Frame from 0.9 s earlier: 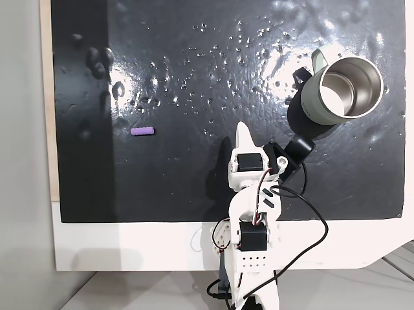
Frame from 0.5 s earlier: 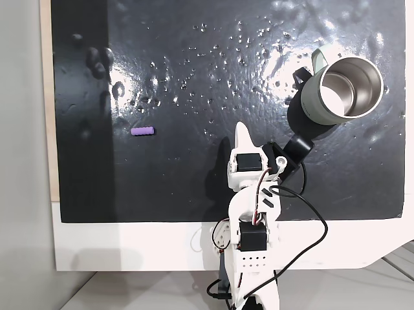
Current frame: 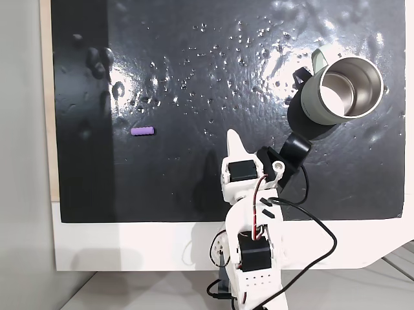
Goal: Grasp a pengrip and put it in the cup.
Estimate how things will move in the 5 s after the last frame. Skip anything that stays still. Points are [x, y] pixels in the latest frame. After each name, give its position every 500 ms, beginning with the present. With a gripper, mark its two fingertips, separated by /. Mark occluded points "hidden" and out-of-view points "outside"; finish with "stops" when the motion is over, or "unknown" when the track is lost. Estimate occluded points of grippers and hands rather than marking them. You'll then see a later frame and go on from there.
purple pen grip: [142, 131] [142, 131] [142, 131] hidden hidden hidden hidden hidden hidden hidden [264, 99]
gripper: [235, 132]/[235, 132] [201, 133]/[202, 112] [170, 120]/[171, 81] [148, 128]/[147, 92] [153, 136]/[155, 103] [144, 140]/[144, 108] [145, 141]/[145, 127] [147, 139]/[147, 138] [124, 118]/[124, 117] [164, 104]/[164, 103] [278, 99]/[279, 98]

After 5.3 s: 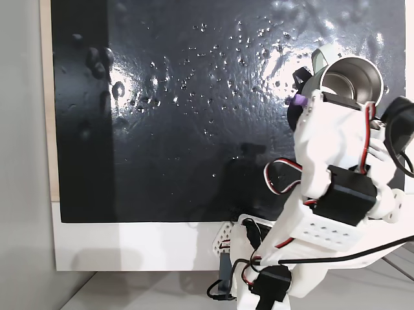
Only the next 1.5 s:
purple pen grip: [309, 103] [359, 93] [329, 96] [326, 99]
gripper: [314, 103]/[315, 102] [372, 89]/[373, 88] [366, 99]/[398, 48] [362, 97]/[394, 46]

